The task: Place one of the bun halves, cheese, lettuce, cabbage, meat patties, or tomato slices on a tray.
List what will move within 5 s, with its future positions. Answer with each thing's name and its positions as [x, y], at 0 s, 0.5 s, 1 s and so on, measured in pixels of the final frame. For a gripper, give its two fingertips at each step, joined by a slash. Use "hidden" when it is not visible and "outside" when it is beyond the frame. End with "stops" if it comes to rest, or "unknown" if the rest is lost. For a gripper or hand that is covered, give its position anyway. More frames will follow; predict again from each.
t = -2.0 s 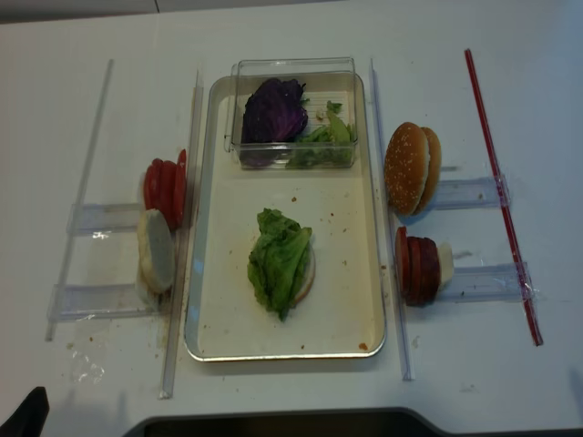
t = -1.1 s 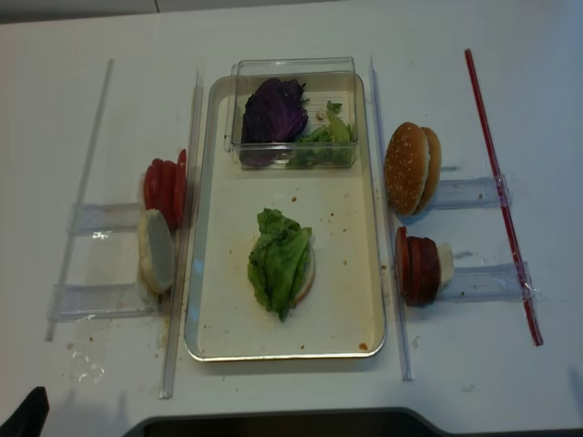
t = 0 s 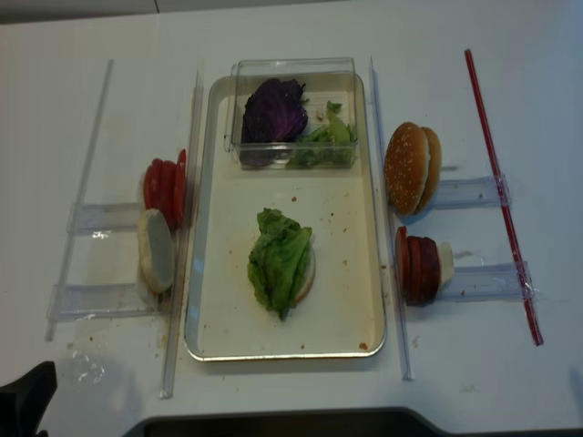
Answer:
black robot gripper: [50, 363]/[0, 346] [68, 313]/[10, 300] [97, 259]/[44, 249] [152, 193]/[112, 196] [189, 171]/[150, 163] [201, 170]/[157, 162] [206, 173]/[163, 165] [206, 182]/[167, 174] [203, 192]/[170, 185] [194, 191]/[172, 186] [189, 190]/[174, 187]

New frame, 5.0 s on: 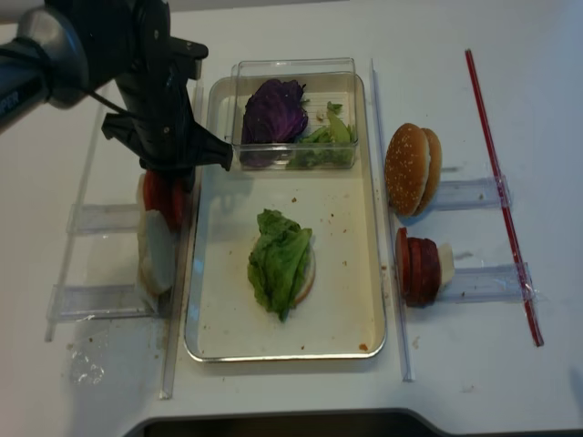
red tomato slice: [179, 190] [174, 191] [172, 190] [173, 194] [176, 203] [193, 205] [231, 194] [270, 183] [272, 198] [272, 214] [276, 230]
black robot gripper: [189, 190]/[174, 187] [180, 184]/[170, 182] [177, 177]/[167, 175] [178, 182]/[168, 181] [180, 197]/[170, 195] [196, 200]/[187, 201] [236, 186]/[227, 190] [275, 171]/[268, 179] [276, 186]/[270, 195] [276, 203]/[270, 211] [280, 218]/[273, 227]

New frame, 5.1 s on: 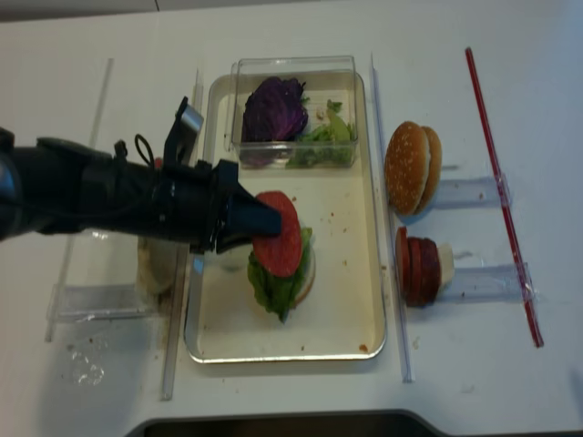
red tomato slice: [277, 234] [281, 240] [280, 240] [282, 251] [279, 254] [277, 252] stops
black robot gripper: [281, 222]/[273, 230] [286, 230]/[279, 238] [285, 230]/[278, 238] [286, 241]/[279, 249] [286, 241]/[277, 253] [292, 226]/[276, 251] [292, 210]/[277, 237] [292, 195]/[278, 223] [291, 185]/[276, 210] [291, 180]/[274, 197] [287, 170]/[270, 185]

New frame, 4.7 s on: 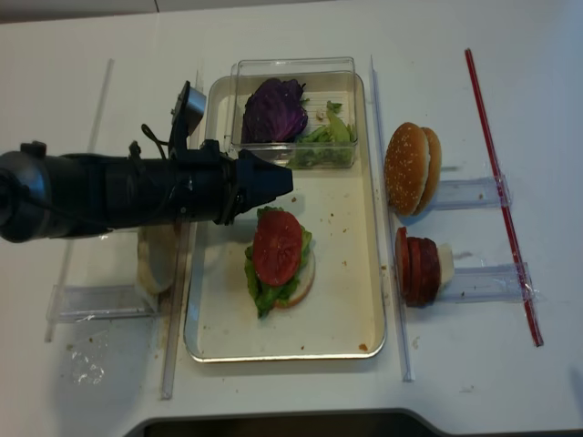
black robot gripper: [291, 180]/[274, 198] [284, 165]/[267, 178] [270, 155]/[249, 163] [236, 163]/[205, 160] [195, 167]/[161, 159] [157, 167]/[118, 157] [131, 147]/[92, 140] [86, 108]/[48, 117] [50, 91]/[5, 117] outside [2, 393]/[0, 375]

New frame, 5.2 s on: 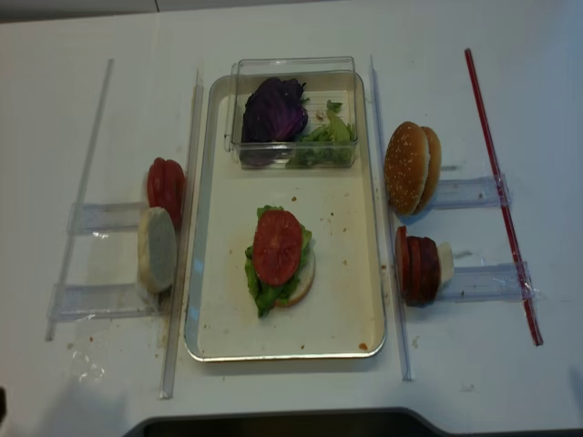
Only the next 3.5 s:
black robot gripper: [2, 393]/[0, 375] [47, 404]/[0, 381] [61, 403]/[5, 379] [62, 405]/[5, 379] [57, 402]/[0, 378] [53, 398]/[0, 376] [42, 391]/[0, 374] [41, 391]/[0, 374]

